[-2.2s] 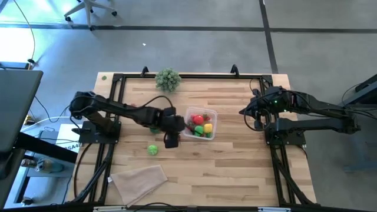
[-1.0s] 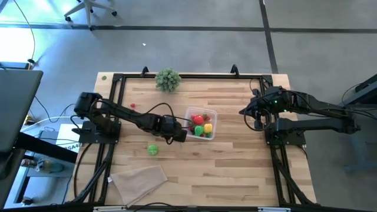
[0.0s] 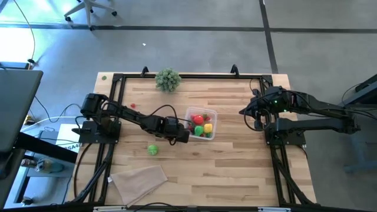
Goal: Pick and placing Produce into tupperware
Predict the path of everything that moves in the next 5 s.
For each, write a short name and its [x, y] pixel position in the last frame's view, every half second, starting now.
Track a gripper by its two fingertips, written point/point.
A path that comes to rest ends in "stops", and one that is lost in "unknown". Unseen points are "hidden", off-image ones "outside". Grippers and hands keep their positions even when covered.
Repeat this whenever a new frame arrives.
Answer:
robot's left gripper: [177, 137]/[182, 137] [178, 137]/[183, 138] [178, 137]/[182, 140] [179, 137]/[180, 143] [181, 135]/[182, 141] [180, 135]/[180, 141] [180, 136]/[180, 140] [180, 137]/[180, 139] [181, 131]/[181, 133] [190, 118]/[191, 121] [193, 125]/[194, 127]

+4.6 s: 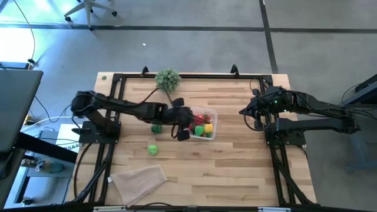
robot's left gripper: [192, 118]/[193, 121] [193, 125]/[193, 128] [193, 127]/[193, 130] [193, 127]/[193, 130] [193, 128]/[193, 131] [192, 128]/[193, 131] [194, 125]/[194, 129] [184, 121]/[186, 124] [177, 121]/[182, 122] [165, 121]/[169, 122] [158, 120]/[163, 121]

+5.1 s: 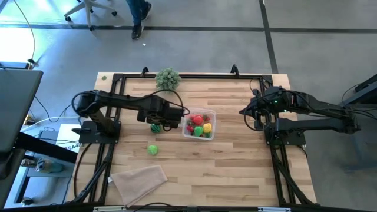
robot's left gripper: [157, 121]/[163, 122] [150, 126]/[160, 127] [146, 127]/[160, 128] [147, 127]/[161, 126] [150, 130]/[163, 126] [149, 131]/[163, 126] [149, 131]/[162, 126] [150, 130]/[159, 126] [150, 129]/[159, 126] [150, 128]/[160, 125] [157, 120]/[167, 119]

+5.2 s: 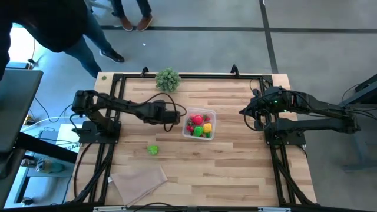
robot's left gripper: [161, 117]/[171, 117] [176, 107]/[185, 112] [189, 106]/[195, 115] [194, 116]/[199, 124] [193, 119]/[197, 128] [193, 120]/[196, 129] [193, 121]/[196, 130] [192, 119]/[196, 131] [193, 117]/[197, 130] [184, 109]/[187, 122] [172, 109]/[177, 120]

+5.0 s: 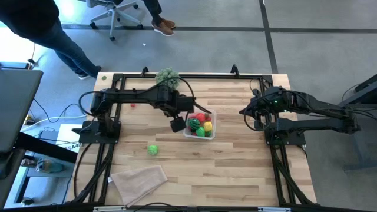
robot's left gripper: [172, 109]/[177, 120] [160, 116]/[164, 127] [152, 129]/[152, 141] [154, 137]/[154, 149] [153, 139]/[153, 150] [152, 143]/[152, 154] [153, 145]/[153, 156] [154, 143]/[154, 154] stops

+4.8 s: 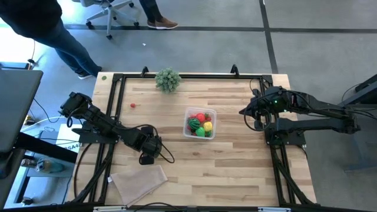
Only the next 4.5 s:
light green toy cabbage: hidden hidden [181, 134] [201, 116] [207, 114] [205, 117] [203, 118] [202, 118] [205, 118] [207, 117]
robot's left gripper: [154, 143]/[154, 152] [158, 143]/[158, 152] [182, 126]/[183, 137] [203, 109]/[202, 118] [209, 112]/[209, 121] [205, 113]/[205, 122] [202, 115]/[202, 123] [202, 114]/[202, 123] [202, 112]/[202, 124] [192, 109]/[194, 120]

